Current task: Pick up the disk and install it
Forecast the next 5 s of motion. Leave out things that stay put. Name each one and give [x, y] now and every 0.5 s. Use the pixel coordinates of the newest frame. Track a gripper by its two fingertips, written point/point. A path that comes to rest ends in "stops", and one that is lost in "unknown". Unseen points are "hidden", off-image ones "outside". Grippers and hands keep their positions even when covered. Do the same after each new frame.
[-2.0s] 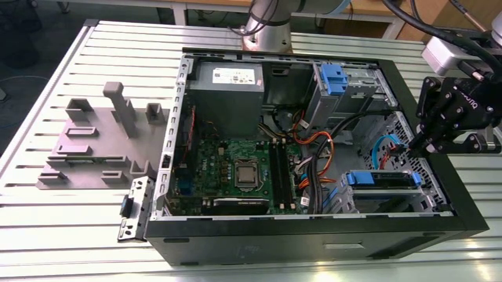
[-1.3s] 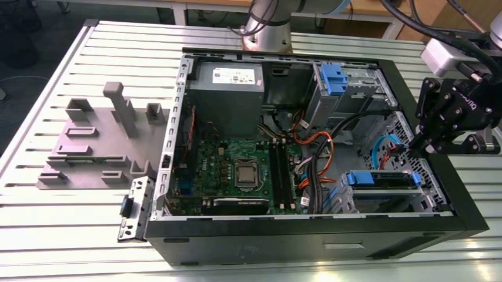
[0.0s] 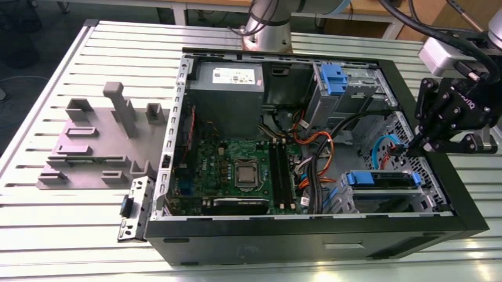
gripper: [416, 149]/[418, 152] [413, 148]/[415, 152] [413, 149]/[415, 152] [413, 150]/[415, 154] [413, 150]/[415, 154] [413, 150]/[415, 154] [413, 150]/[415, 154] [413, 150]/[414, 154] [412, 154]/[414, 157] [410, 156]/[412, 159] [409, 159]/[411, 163]

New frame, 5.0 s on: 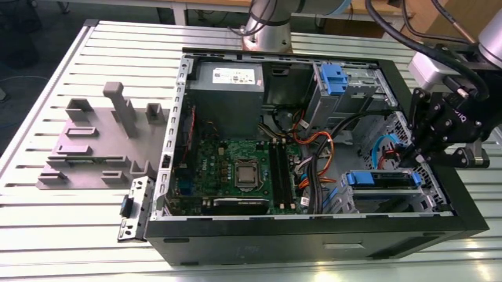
gripper: [409, 159]/[411, 163] [405, 160]/[407, 164] [401, 162]/[403, 166] [401, 164]/[402, 168] stops

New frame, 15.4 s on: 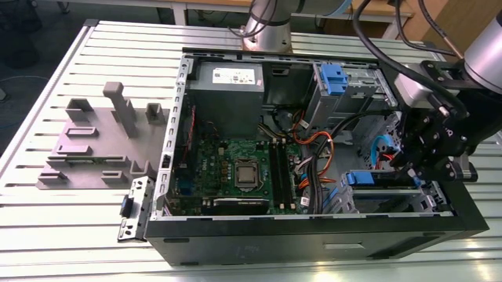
gripper: [398, 165]/[403, 177] [400, 163]/[405, 175] [400, 164]/[405, 175] [403, 169]/[403, 169] [403, 169]/[403, 169] [403, 169]/[403, 169] [402, 169]/[402, 169] [401, 169]/[402, 169] [402, 168]/[402, 169] [404, 166]/[404, 167] [408, 163]/[408, 163]

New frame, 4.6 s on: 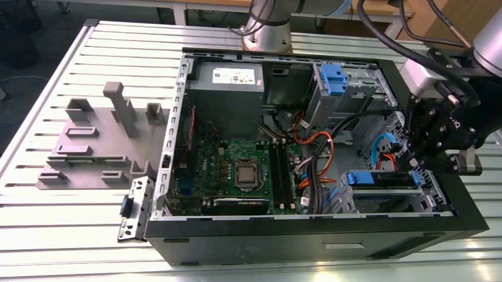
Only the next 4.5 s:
gripper: [404, 166]/[405, 166] [409, 162]/[409, 162] [413, 157]/[413, 158] [411, 153]/[411, 153] [407, 146]/[407, 147] [405, 142]/[405, 142] stops

